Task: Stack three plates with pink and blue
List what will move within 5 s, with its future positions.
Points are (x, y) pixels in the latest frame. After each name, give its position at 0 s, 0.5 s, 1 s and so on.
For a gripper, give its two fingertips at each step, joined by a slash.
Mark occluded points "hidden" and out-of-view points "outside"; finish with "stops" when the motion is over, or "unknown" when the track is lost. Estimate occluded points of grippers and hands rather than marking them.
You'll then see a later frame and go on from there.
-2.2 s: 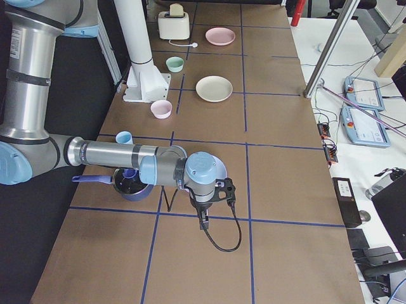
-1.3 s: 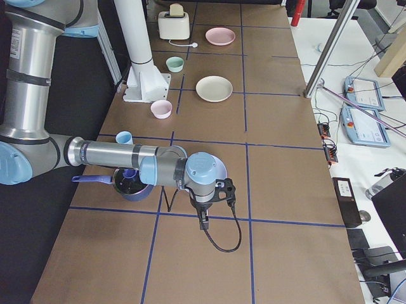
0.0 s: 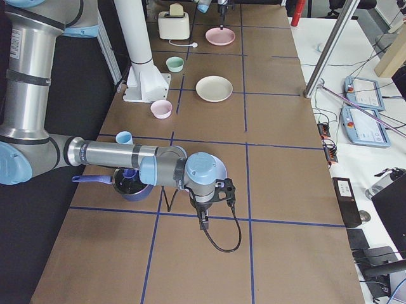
pink plate: (220, 36) (219, 37) (222, 41) (227, 48) (232, 55) (226, 67) (221, 79) (215, 86) stops
left gripper: (204, 229)/(204, 225) (204, 229)/(204, 225) (204, 229)/(204, 225) (204, 229)/(204, 225) (204, 229)/(204, 226) (204, 230)/(204, 226) (204, 230)/(204, 227) (204, 230)/(204, 226) (208, 223)/(208, 219) (212, 215)/(212, 208) (208, 214)/(208, 205)
right gripper: (221, 30)/(221, 27) (220, 31)/(220, 28) (222, 35)/(222, 33) (226, 42)/(226, 39) (229, 49)/(229, 46) (224, 60)/(224, 57) (219, 70)/(219, 68) (218, 72)/(218, 69) (223, 50)/(223, 47) (230, 21)/(230, 18) outside

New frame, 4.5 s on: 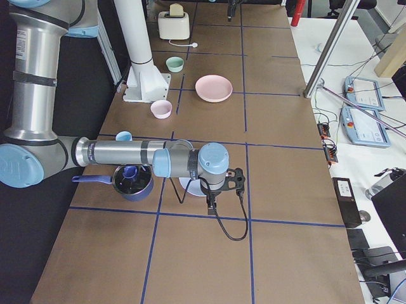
blue plate: (203, 175) (203, 175) (203, 175) (203, 175) (203, 175) (204, 172) (204, 168) (205, 165) (223, 117) (222, 96) (219, 82)
left gripper: (212, 215)/(212, 208) (208, 214)/(208, 205) (204, 213)/(204, 202) (200, 212)/(201, 198) (200, 207)/(200, 196) (201, 202)/(201, 192) (202, 197)/(203, 189) (203, 192)/(204, 185) (221, 138)/(221, 133) (220, 113)/(220, 109) (218, 100)/(218, 96)

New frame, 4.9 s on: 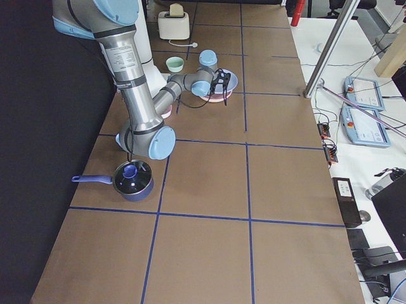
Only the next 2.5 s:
left gripper: (216, 96)/(216, 92) (226, 115)/(227, 112) (236, 134)/(238, 131) (245, 152)/(248, 150) (231, 180)/(233, 177) (215, 209)/(216, 206)

